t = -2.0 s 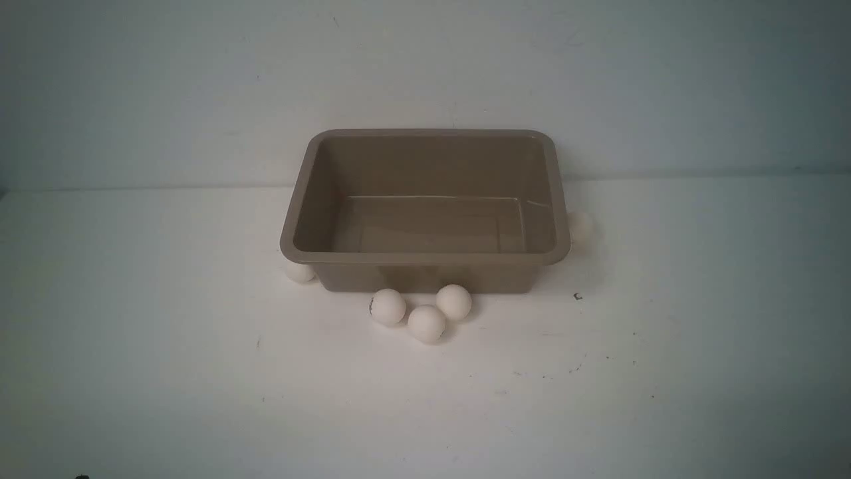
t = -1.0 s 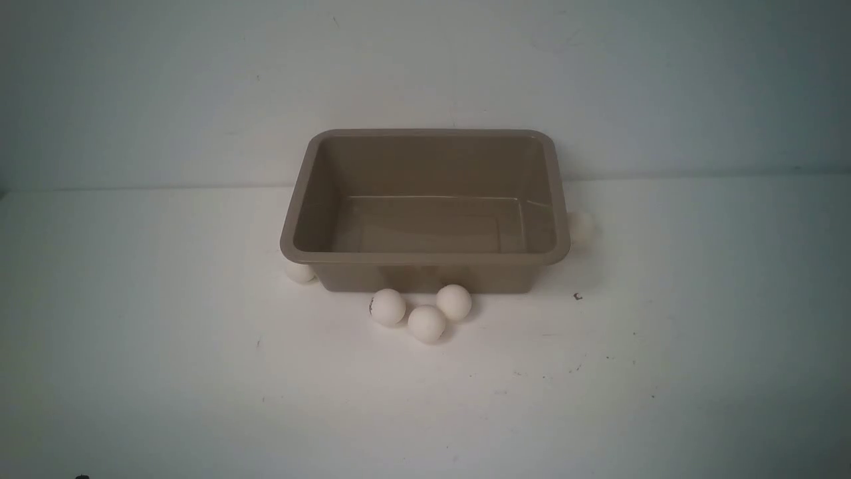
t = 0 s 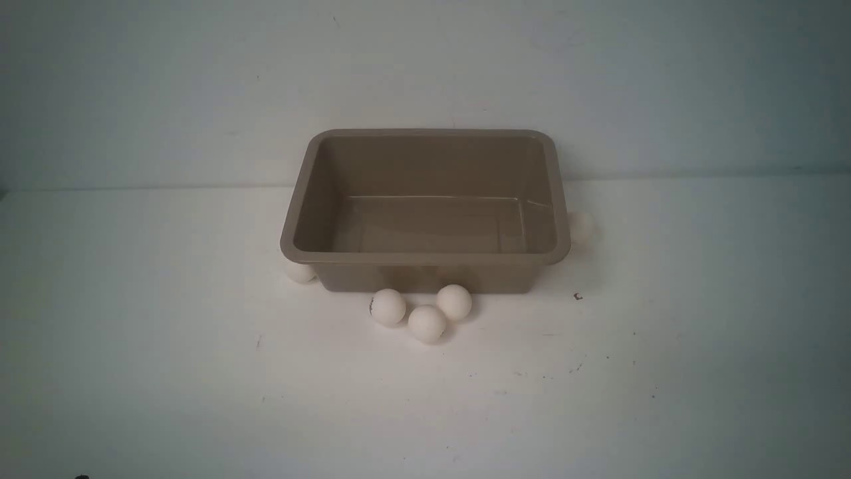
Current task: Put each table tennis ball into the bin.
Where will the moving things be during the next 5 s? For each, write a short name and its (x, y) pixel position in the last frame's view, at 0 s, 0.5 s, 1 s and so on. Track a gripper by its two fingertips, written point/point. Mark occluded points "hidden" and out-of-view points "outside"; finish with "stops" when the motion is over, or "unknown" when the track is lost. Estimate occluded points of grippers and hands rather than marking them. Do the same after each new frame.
robot's left gripper: outside outside outside outside outside outside (11, 439)/(63, 423) outside/(55, 391) outside/(75, 318) outside/(68, 324) outside/(82, 343)
robot's right gripper: outside outside outside outside outside (825, 347)/outside (824, 353)/outside (806, 355)/outside (784, 281)/outside (711, 206)/(767, 178) (627, 181)/(671, 175)

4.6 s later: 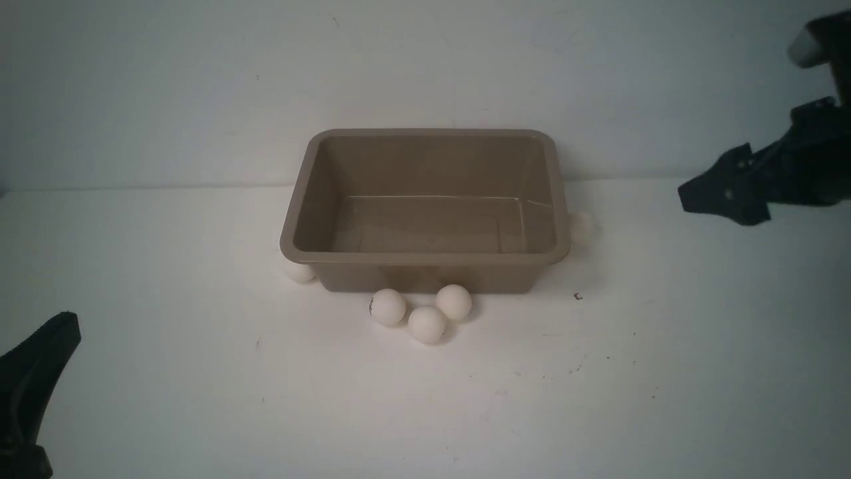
white table tennis ball: (578, 228) (578, 228) (578, 228) (578, 228) hidden (578, 228) (578, 228) (578, 228) hidden hidden (516, 166)
white table tennis ball: (300, 266) (300, 266) (300, 266) (300, 266) (300, 266) (300, 266) (300, 266) (298, 266) (293, 266) (282, 268) (271, 269)
robot's left gripper: outside/(68, 325) outside/(82, 343) (2, 319)/(86, 347) (3, 320)/(86, 349) (3, 320)/(87, 349) (3, 320)/(86, 349) (3, 320)/(86, 349) (3, 320)/(86, 349) outside/(82, 343) outside/(73, 332) outside/(69, 328)
robot's right gripper: (690, 199)/(743, 178) (614, 185)/(655, 182) (576, 214)/(614, 207) (572, 204)/(606, 194) (571, 230)/(604, 221) (562, 221)/(595, 212) (558, 222)/(591, 215) (561, 229)/(584, 224) (576, 215)/(600, 206) (582, 160)/(607, 150) (501, 160)/(523, 148)

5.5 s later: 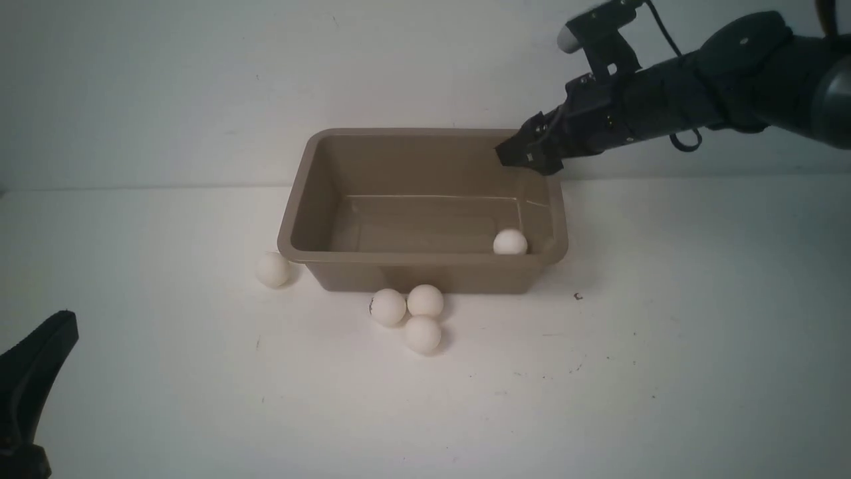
white table tennis ball: (509, 245) (511, 225) (507, 215) (510, 215) (508, 222) (505, 228) (504, 228) (503, 229) (502, 227) (504, 226) (509, 209)
white table tennis ball: hidden hidden hidden hidden hidden hidden hidden (577, 230) (577, 157) (504, 210) (406, 266)
robot's right gripper: (503, 152)/(536, 132) (603, 154)/(637, 131) (622, 219)/(634, 179) (577, 253)/(583, 215) (564, 256)/(571, 219) (557, 252)/(566, 220) (552, 257)/(561, 228) (569, 245)/(578, 222) (546, 163)/(557, 140) (491, 193)/(505, 166) (598, 153)/(623, 116)

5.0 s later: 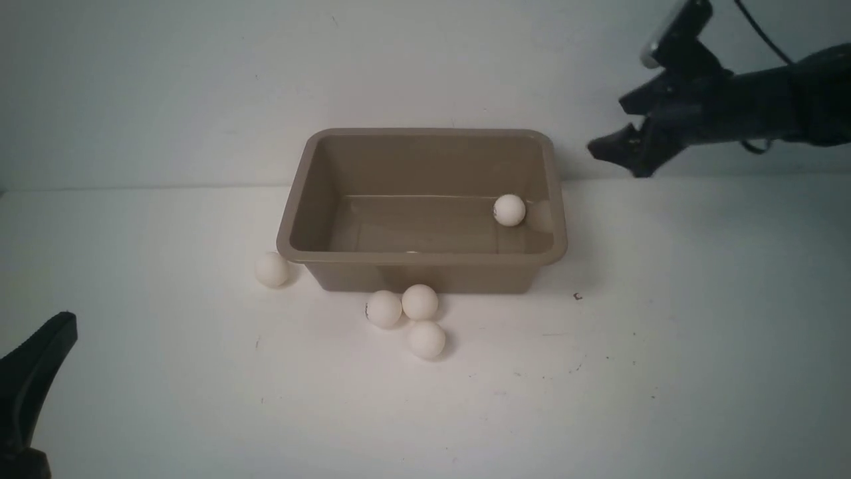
white table tennis ball: hidden (558, 206) (558, 206) (558, 200) (586, 131) (481, 185) (468, 229) (459, 220) (451, 212) (447, 212) (444, 216)
white table tennis ball: (427, 339) (422, 339) (413, 338) (402, 335) (400, 335) (401, 335) (398, 337) (389, 339) (377, 346) hidden hidden
robot's left gripper: outside/(65, 324) outside/(65, 324) outside/(65, 324) outside/(65, 324) outside/(65, 324) outside/(59, 316) outside/(59, 316) outside/(74, 323) (164, 314)/(218, 349) (266, 302)/(299, 332) (325, 342)/(352, 375)
robot's right gripper: (591, 148)/(617, 110) (590, 215)/(601, 178) (556, 224)/(568, 189) (554, 209)/(564, 188) (586, 143)/(599, 120) (479, 196)/(486, 171) (469, 166)/(494, 121) outside outside outside outside

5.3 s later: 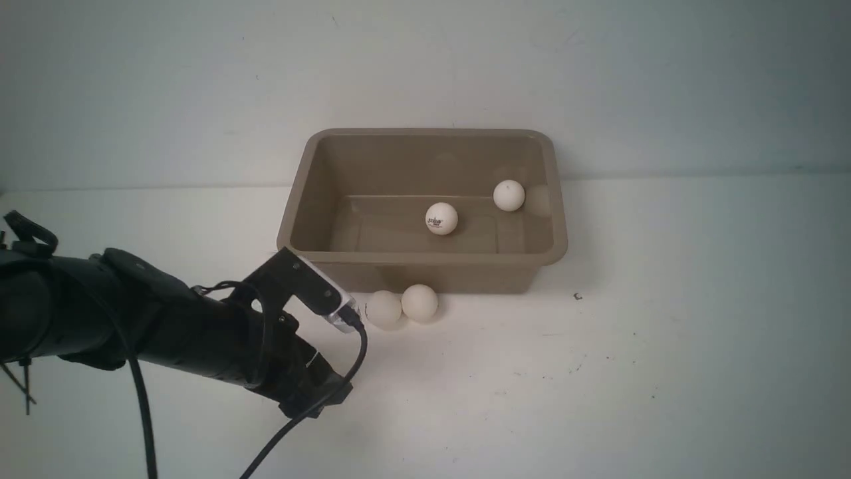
white table tennis ball: hidden hidden (356, 152) (382, 239) (384, 256) (392, 265) (401, 263) hidden hidden hidden hidden
white table tennis ball: (383, 309) (383, 309) (383, 309) (383, 309) (383, 309) (383, 309) (383, 309) (383, 309) (383, 309) (399, 304) (407, 302)
white table tennis ball: (420, 302) (420, 302) (420, 302) (420, 302) (420, 302) (420, 302) (420, 302) (420, 302) (420, 302) (443, 304) (478, 314)
robot's left gripper: (316, 360)/(345, 390) (322, 363)/(342, 383) (355, 134)/(379, 158) (376, 185)/(403, 211) (348, 121)/(385, 148) (306, 276)/(341, 298) (319, 288)/(359, 294) (354, 313)/(388, 324) (360, 317)/(389, 335) (377, 313)/(404, 330) (424, 337)/(425, 338)

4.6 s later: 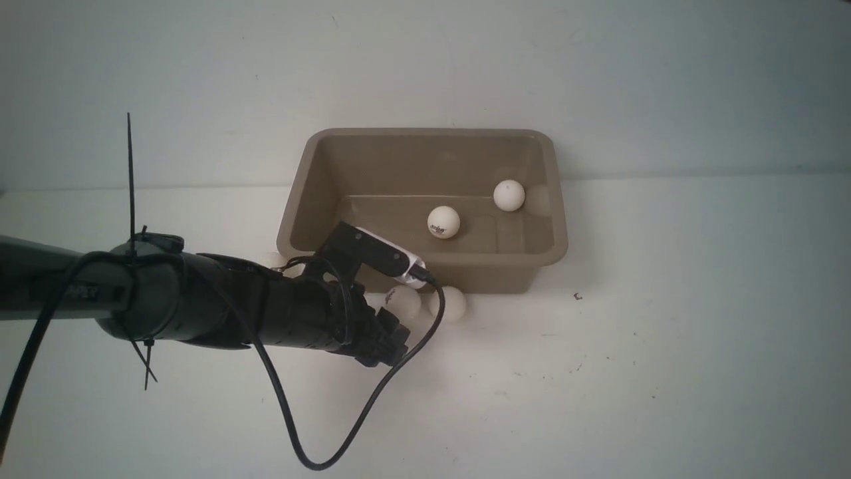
white table tennis ball: (509, 196) (509, 196) (509, 196) (509, 196) (509, 196) (509, 196) (509, 196) (509, 196) (493, 194) hidden (476, 197)
white table tennis ball: (444, 222) (444, 222) (444, 222) (444, 222) (444, 222) (444, 222) (444, 222) (444, 222) (437, 221) (437, 208) (435, 197)
white table tennis ball: (403, 303) (408, 301) (387, 300) hidden hidden (299, 307) (263, 311) (234, 312) (213, 311) (195, 312) (179, 313)
white table tennis ball: (448, 305) (486, 317) (509, 332) (526, 345) (533, 350) (529, 347) (520, 339) (490, 323) (445, 302) hidden hidden
robot's left gripper: (376, 319)/(404, 336) (432, 339)/(433, 340) (413, 327)/(439, 349) (408, 325)/(436, 348) (409, 325)/(437, 348) (416, 267)/(444, 289) (393, 294)/(421, 318) (392, 291)/(420, 315) (393, 292)/(421, 317) (386, 296)/(413, 323) (371, 297)/(398, 324)
robot's right gripper: outside outside outside (702, 174)/(752, 144) (610, 303)/(643, 285) (547, 338)/(578, 307) (529, 361)/(558, 327) (491, 354)/(521, 321) (451, 324)/(465, 312) (445, 335)/(447, 332) (431, 320)/(459, 283)

